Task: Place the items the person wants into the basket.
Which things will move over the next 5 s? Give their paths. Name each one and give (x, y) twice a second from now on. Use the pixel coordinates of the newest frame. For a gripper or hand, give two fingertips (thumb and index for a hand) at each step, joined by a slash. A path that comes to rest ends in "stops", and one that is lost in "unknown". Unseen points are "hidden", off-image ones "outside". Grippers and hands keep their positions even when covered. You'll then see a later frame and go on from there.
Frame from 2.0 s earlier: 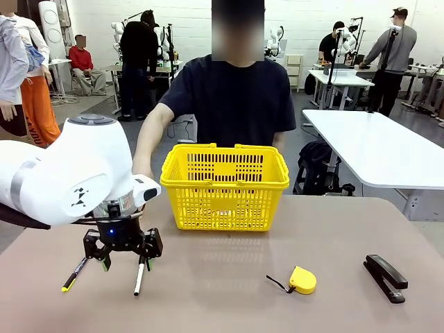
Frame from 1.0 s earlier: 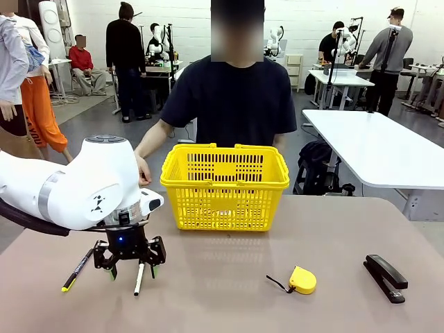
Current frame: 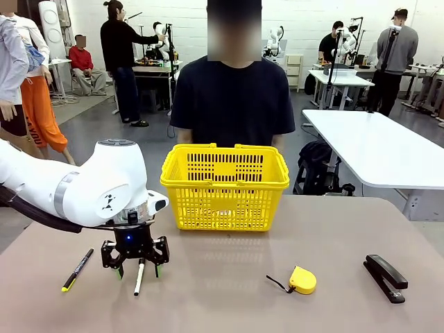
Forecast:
white marker with black cap: (140, 273) (140, 273) (140, 273) (130, 255) (69, 182) (68, 177) (103, 166) (166, 147) (197, 146) (209, 147) (209, 151)
robot's left gripper: (151, 277)/(128, 278) (147, 278)/(133, 279) (142, 278)/(137, 278) (129, 259)/(125, 259) (67, 192)/(62, 191) (64, 185)/(59, 185) (77, 178)/(73, 177) (174, 151)/(172, 149) (200, 149)/(199, 147) (200, 148)/(198, 146) (201, 153)/(200, 151)

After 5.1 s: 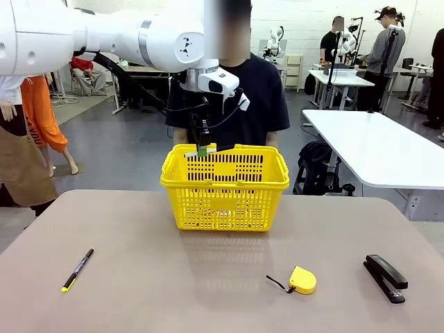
white marker with black cap: (210, 151) (211, 164) (212, 176) (214, 184) (223, 224) stops
robot's left gripper: (202, 154)/(201, 152) (203, 164)/(202, 162) (205, 178)/(205, 175) (207, 187)/(204, 175) (207, 185)/(205, 174) (209, 185)/(205, 170) (203, 174)/(199, 159) (165, 154)/(157, 135) (142, 178)/(132, 157) (142, 180)/(132, 159) (142, 173)/(133, 154)

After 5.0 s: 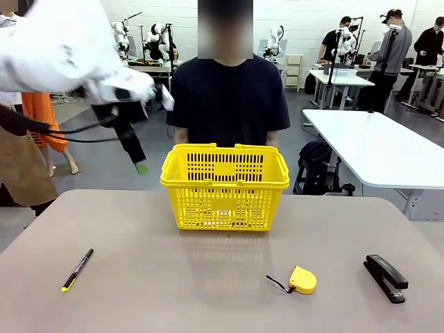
robot's left gripper: (142, 173)/(133, 154) (44, 135)/(60, 115) outside/(6, 142) outside outside outside outside outside outside (74, 185)/(49, 174) (85, 202)/(55, 193)

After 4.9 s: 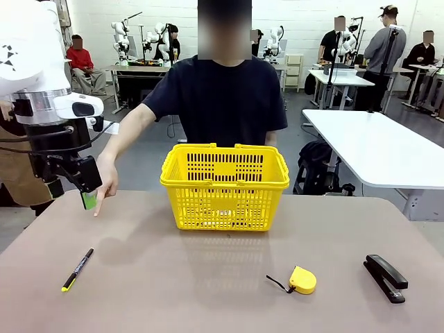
human hand on the left: (110, 195)/(95, 216) (113, 192)/(98, 212) (116, 189)/(101, 208) (118, 189)/(104, 208) (119, 189)/(104, 210) (124, 188)/(111, 205) (144, 178)/(137, 184) outside outside outside outside
robot's left gripper: (87, 206)/(57, 196) (86, 204)/(56, 195) (86, 206)/(56, 197) (76, 241)/(39, 234) (82, 252)/(44, 249) (92, 266)/(57, 263) (92, 269)/(58, 266) (94, 269)/(61, 265) (83, 272)/(75, 271) stops

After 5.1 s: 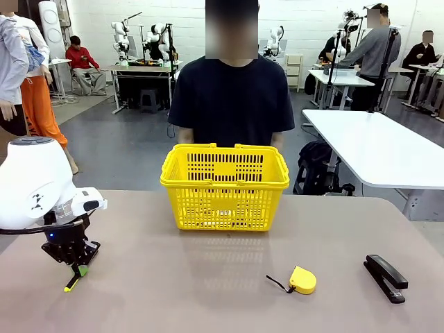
black and yellow pen: (81, 271) (74, 230) (56, 173) (50, 150) (77, 145) (183, 130) (207, 147) (207, 153) (207, 159) (208, 170) (211, 188)
robot's left gripper: (81, 272)/(77, 272) (74, 238)/(71, 237) (46, 152)/(42, 151) (47, 153)/(43, 152) (63, 147)/(60, 146) (182, 129)/(180, 127) (203, 150)/(203, 149) (201, 160)/(201, 158) (201, 160)/(201, 159) (209, 170)/(209, 168) (211, 189)/(212, 175)

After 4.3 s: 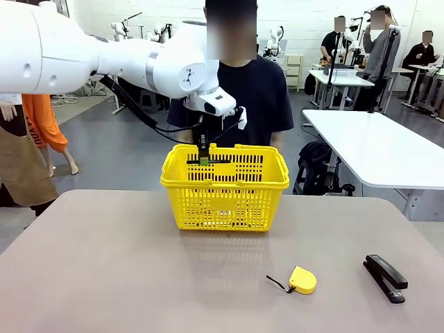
black and yellow pen: (207, 162) (210, 181) (213, 199) (215, 218) stops
robot's left gripper: (205, 164)/(205, 161) (211, 184)/(211, 181) (212, 186)/(212, 177) (211, 188)/(213, 171) (210, 176)/(210, 158) (147, 151)/(147, 131) (106, 190)/(108, 167) (107, 191)/(108, 168) (107, 191)/(108, 167) (47, 162)/(58, 140) outside

